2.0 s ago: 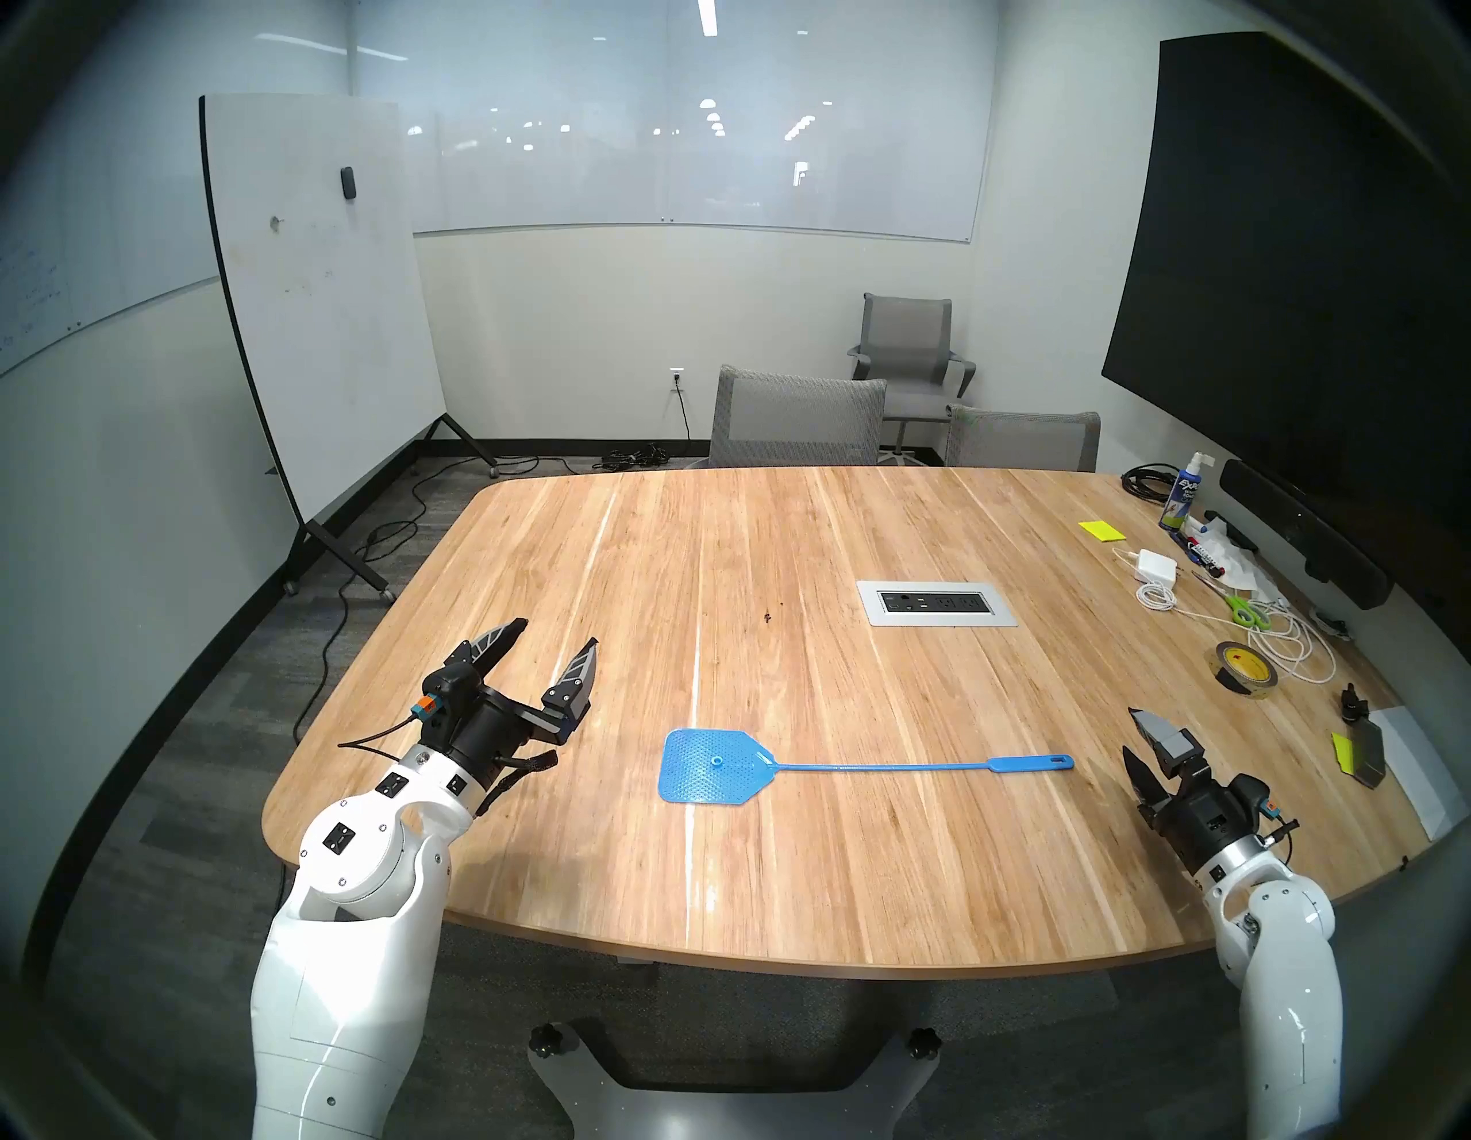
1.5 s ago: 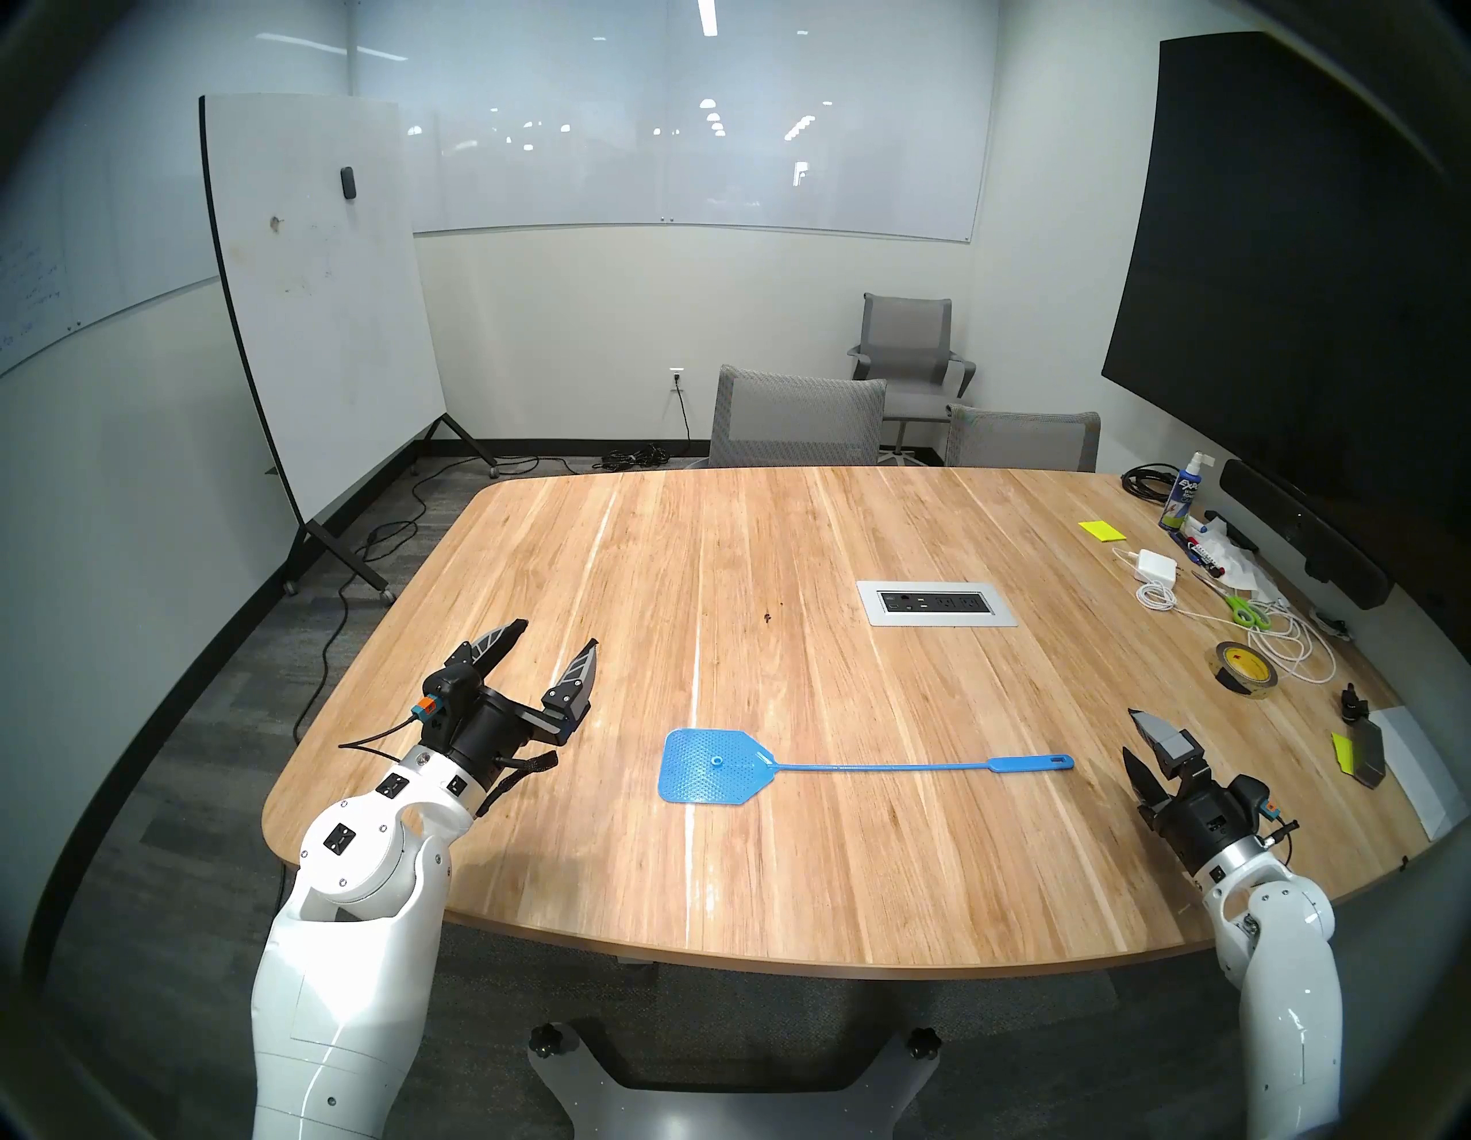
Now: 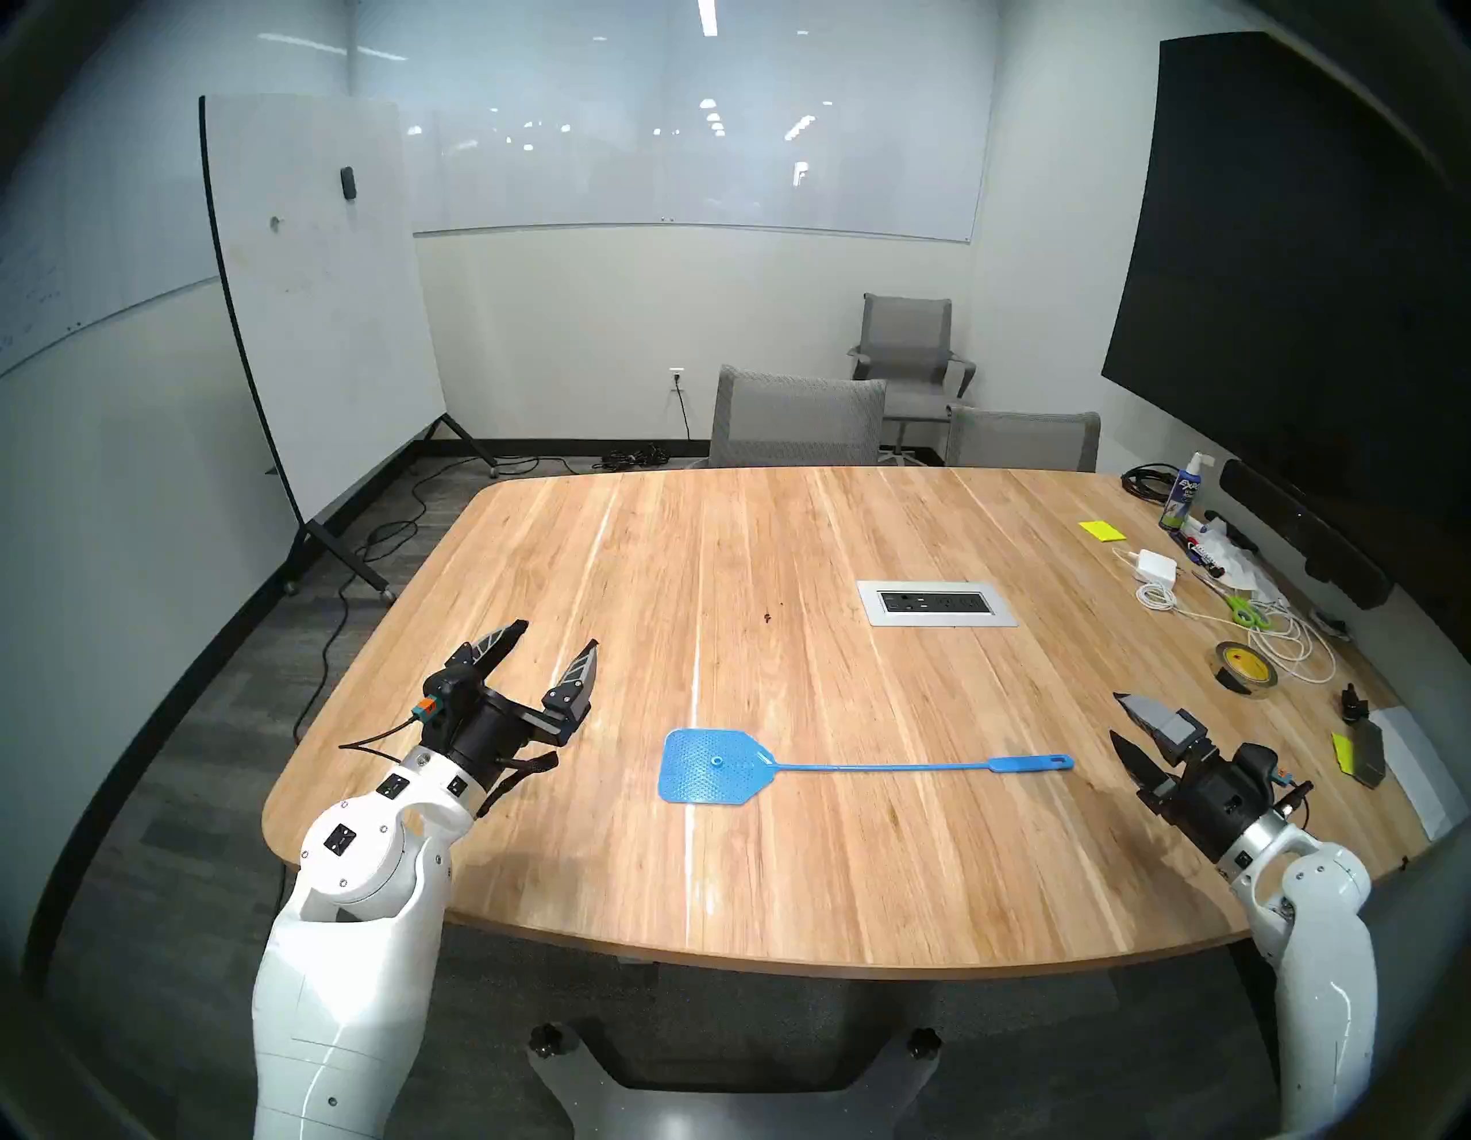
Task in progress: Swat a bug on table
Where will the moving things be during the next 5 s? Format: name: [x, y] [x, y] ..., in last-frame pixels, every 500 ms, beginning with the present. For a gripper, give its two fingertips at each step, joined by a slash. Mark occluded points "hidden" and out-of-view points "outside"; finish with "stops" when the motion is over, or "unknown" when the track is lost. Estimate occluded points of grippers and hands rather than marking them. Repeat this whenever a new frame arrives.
robot's right gripper: [1108, 734]/[1114, 696] [1110, 735]/[1109, 703] [1127, 715]/[1119, 690] [1129, 701]/[1116, 689] [1131, 692]/[1111, 693] [1128, 690]/[1105, 704] [1127, 687]/[1106, 717] [1122, 691]/[1106, 734] [1116, 688]/[1103, 734] [1078, 717]/[1062, 765] [1077, 695]/[1058, 747]

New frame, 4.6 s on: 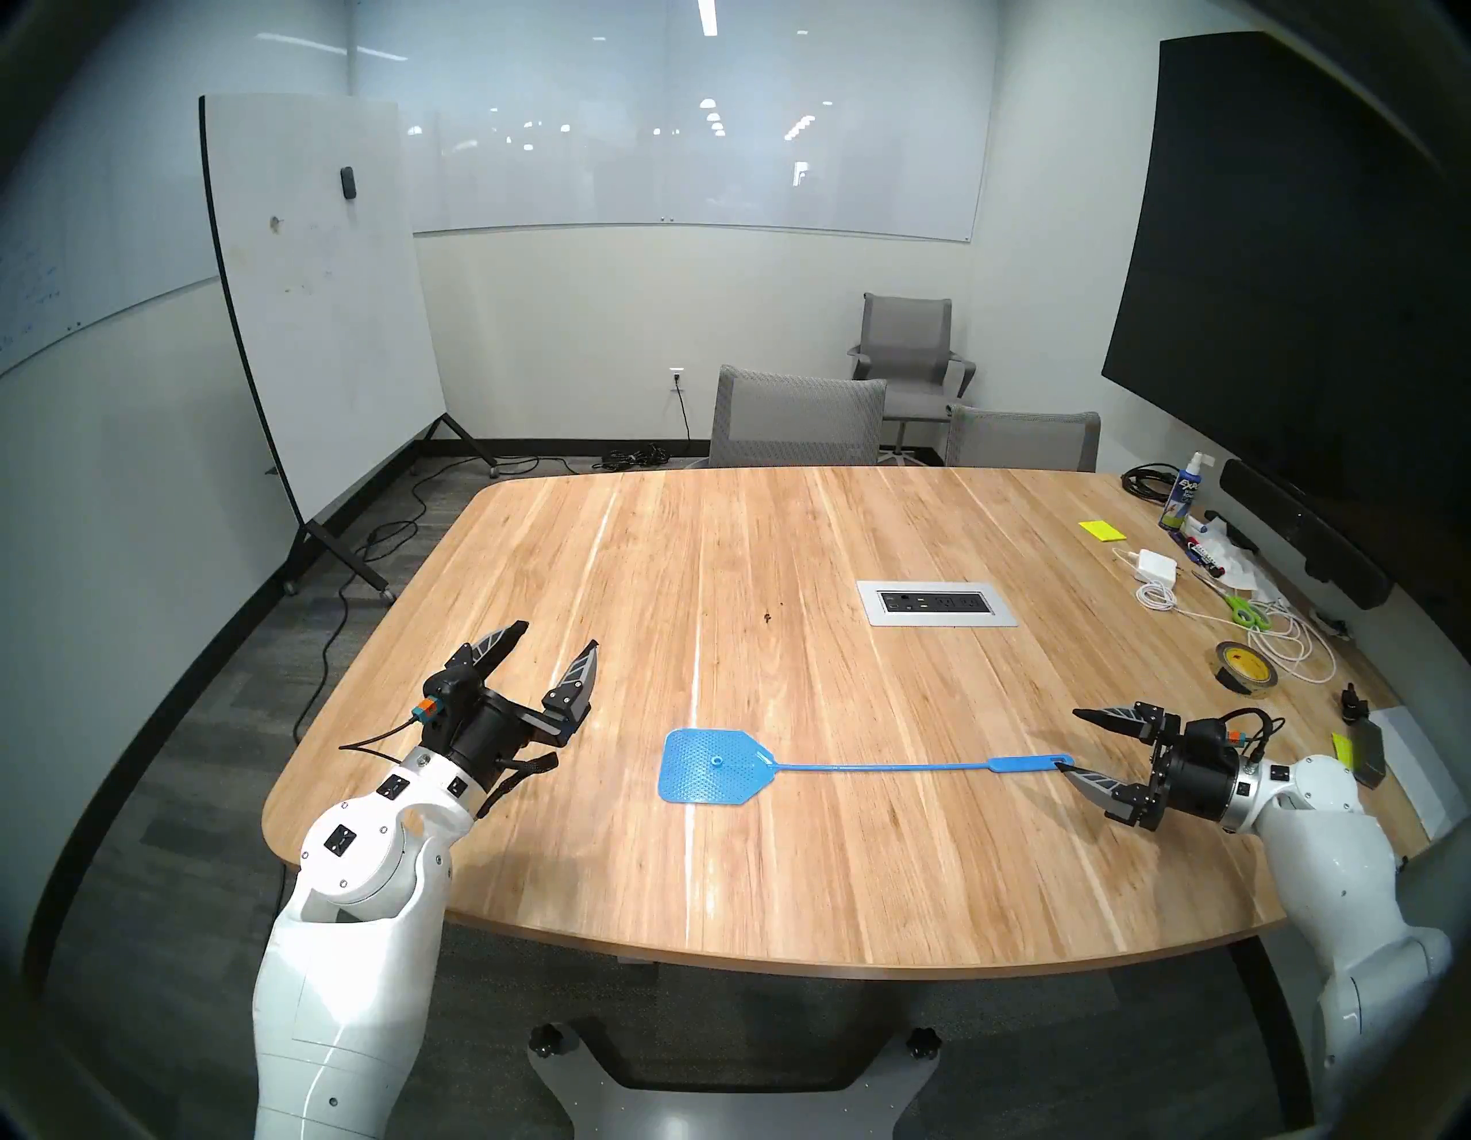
robot's right gripper: [1075, 715]/[1058, 765] [1077, 688]/[1059, 742] [1069, 676]/[1065, 736] [1060, 695]/[1060, 758] [1045, 698]/[1048, 758] [1036, 743]/[1039, 801] [1025, 755]/[1028, 812] [1016, 759]/[1018, 814] [1010, 753]/[1012, 806] [1009, 736]/[1010, 789] [1007, 728]/[1008, 781]

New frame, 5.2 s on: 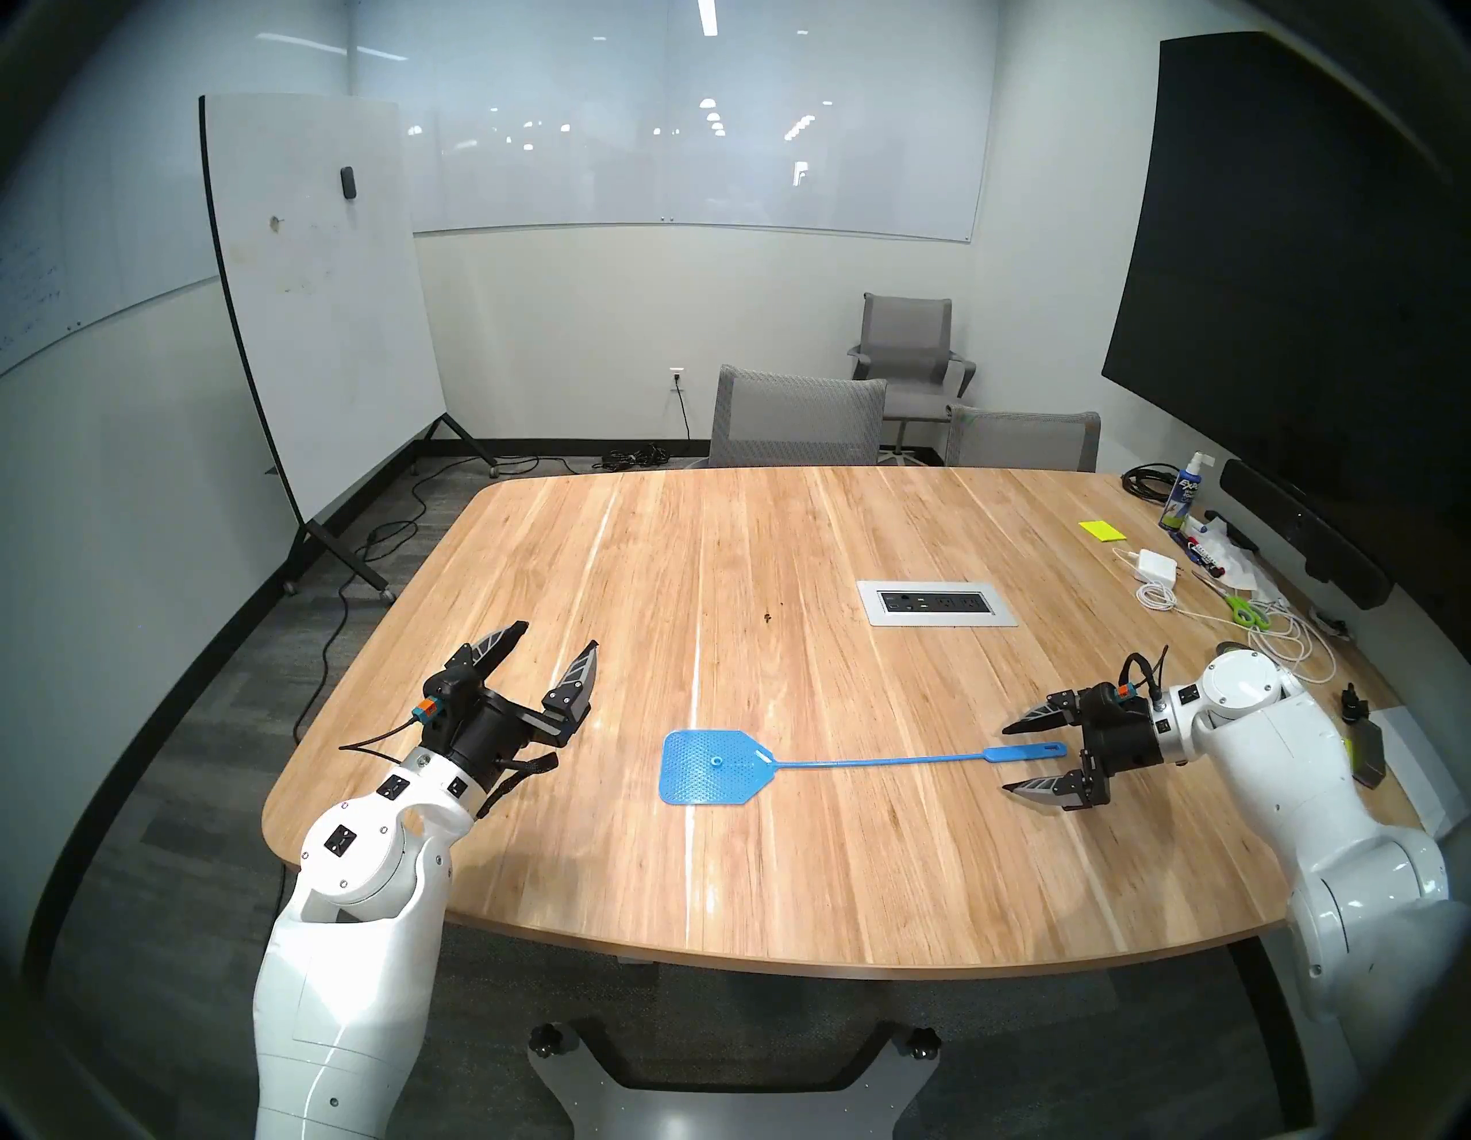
blue fly swatter: [862, 763] [862, 763] [865, 746] [877, 715] [898, 706] [920, 702] [943, 701] [969, 710] [1002, 719] [1045, 731] [1077, 742]
robot's right gripper: [1007, 732]/[1007, 785] [1005, 738]/[1005, 790] [1005, 736]/[1006, 787] [1011, 749]/[1012, 757] [1030, 754]/[1030, 756] [1048, 746]/[1047, 747] [1068, 756]/[1068, 758] [1096, 764]/[1096, 765] [1134, 782]/[1133, 784] [1180, 798]/[1179, 800] [1206, 816]/[1205, 818]

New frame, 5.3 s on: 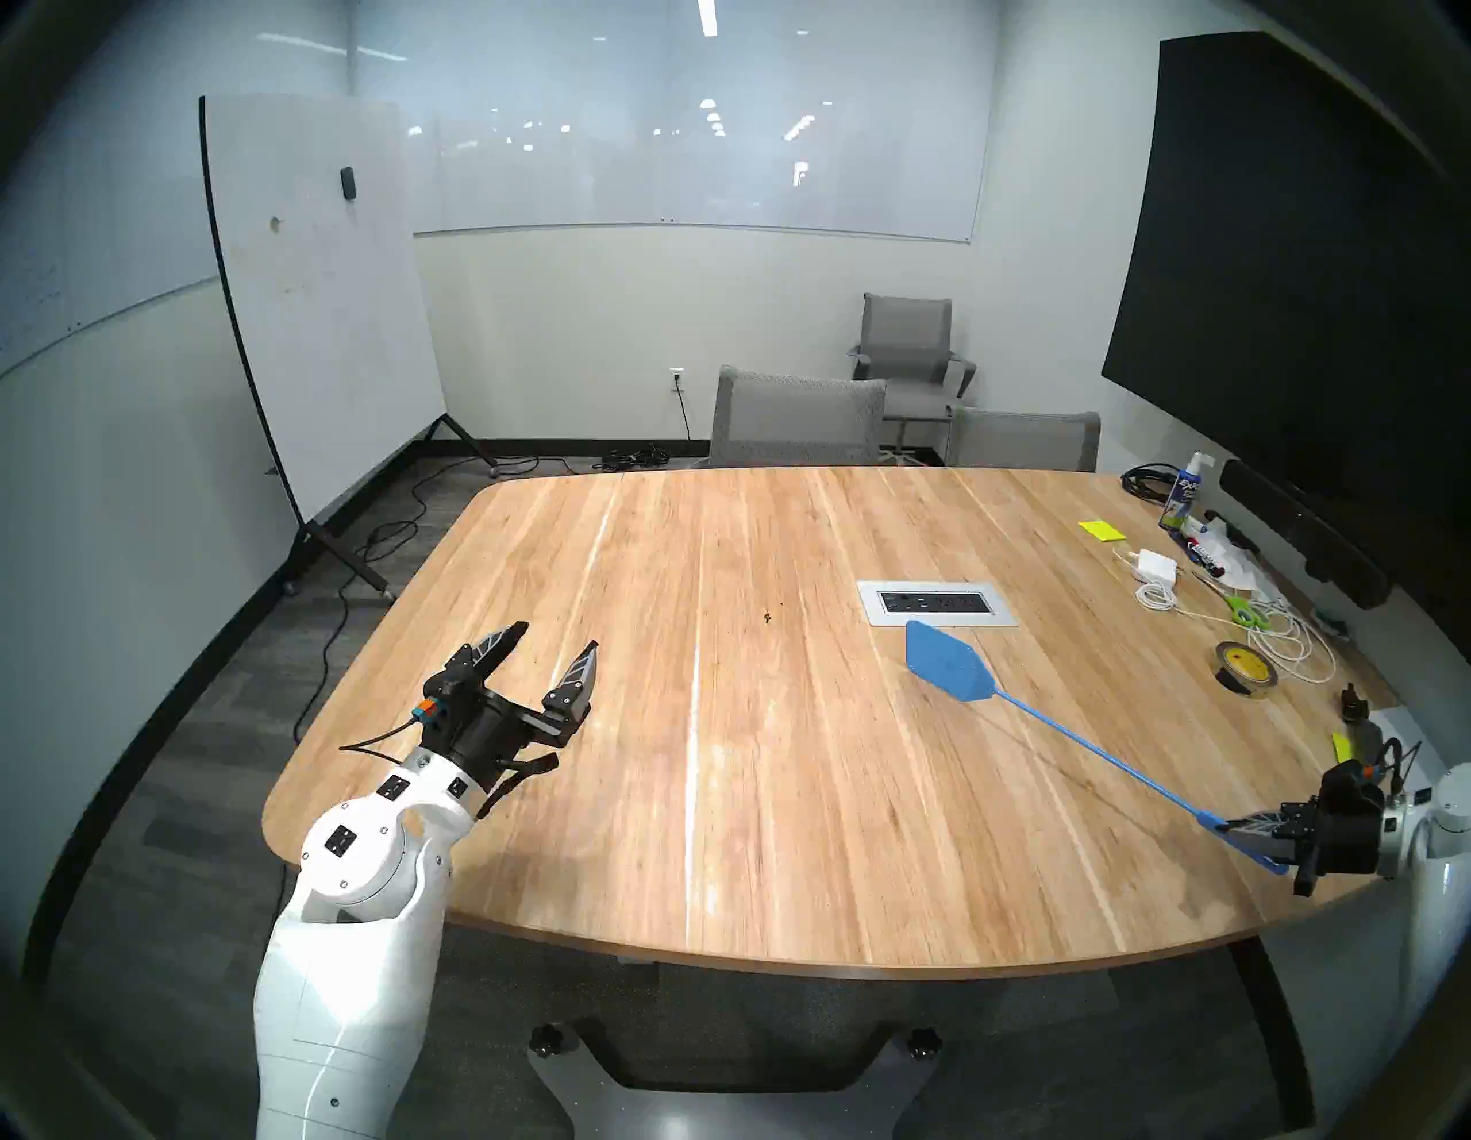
blue fly swatter: [1094, 749] [1103, 777] [1119, 795] [1128, 811] [1136, 826] [1145, 841] [1138, 843] [1126, 903] stops
robot's right gripper: [1223, 827]/[1223, 829] [1230, 865]/[1229, 867] [1242, 895]/[1241, 897] [1253, 916]/[1252, 917] [1254, 935]/[1254, 936] [1246, 959]/[1244, 961] [1234, 968]/[1233, 969] [1247, 935]/[1223, 971] [1252, 921]/[1228, 953] [1263, 891]/[1241, 908] [1288, 870]/[1266, 868]

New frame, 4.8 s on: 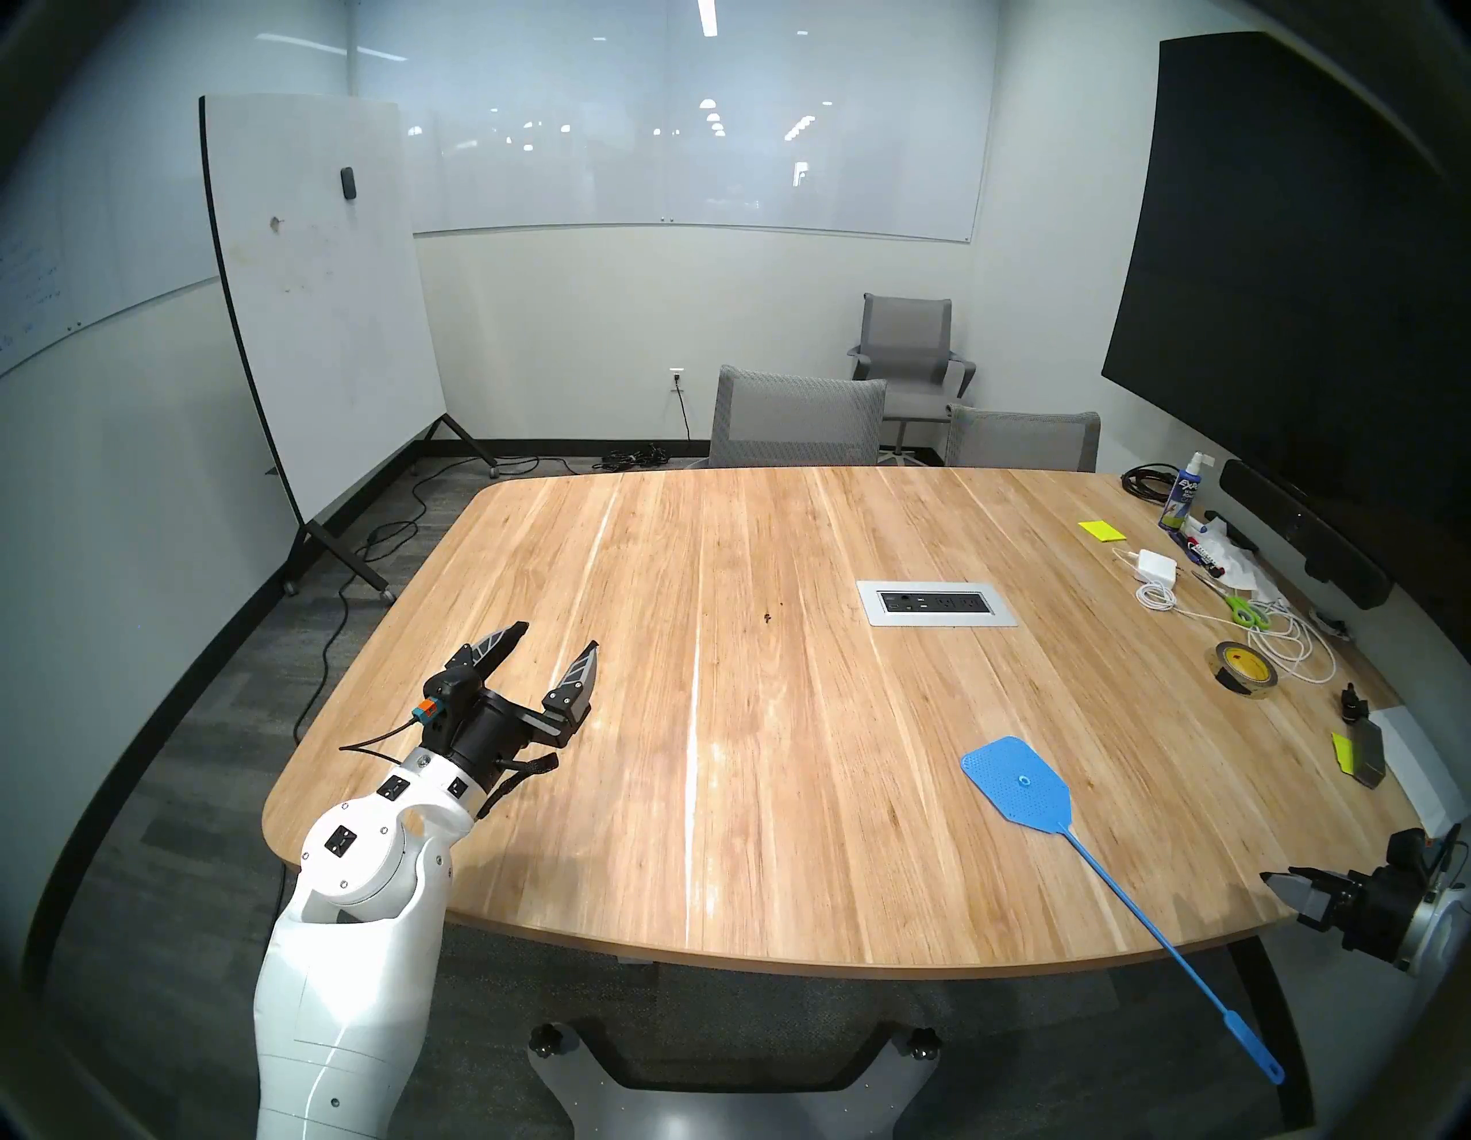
robot's right gripper: [1282, 872]/[1259, 879] [1293, 872]/[1276, 857] [1297, 834]/[1289, 809] [1308, 851]/[1308, 825] [1300, 884]/[1306, 861] outside stops

